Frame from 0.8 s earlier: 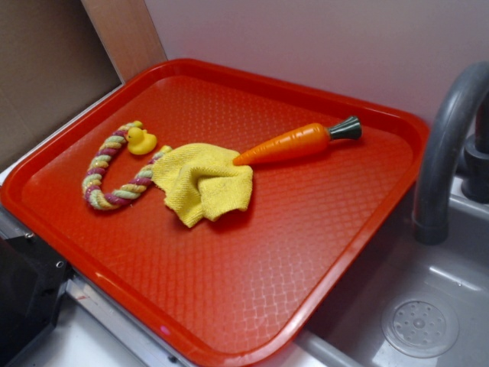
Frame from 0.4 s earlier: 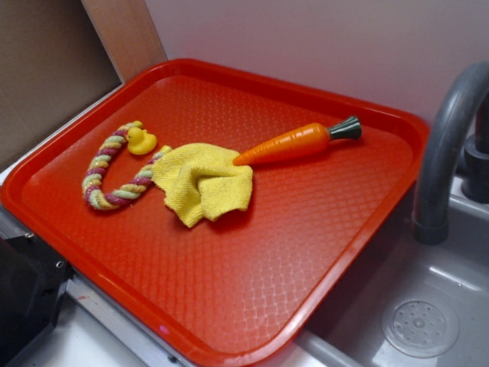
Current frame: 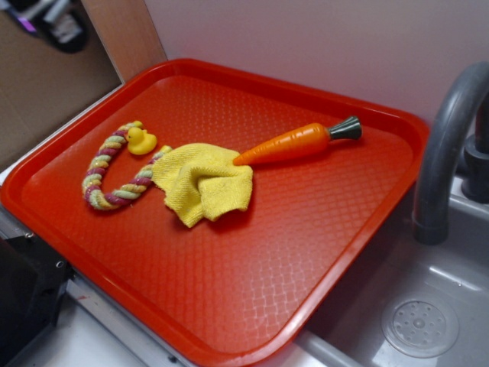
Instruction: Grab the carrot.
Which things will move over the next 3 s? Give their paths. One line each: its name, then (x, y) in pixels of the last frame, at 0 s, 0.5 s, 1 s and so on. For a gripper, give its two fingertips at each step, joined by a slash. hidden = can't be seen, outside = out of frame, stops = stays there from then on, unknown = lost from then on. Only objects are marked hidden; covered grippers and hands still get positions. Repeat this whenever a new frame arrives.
orange toy carrot: (296, 143) (296, 143) (296, 143) (296, 143) (296, 144) (253, 115) (162, 49)
robot's right gripper: (61, 29)/(86, 41) (184, 36)/(211, 53) (283, 85)/(311, 110) (311, 132)/(334, 164) (317, 142)/(337, 170) (287, 144)/(306, 178) (178, 43)/(207, 58)

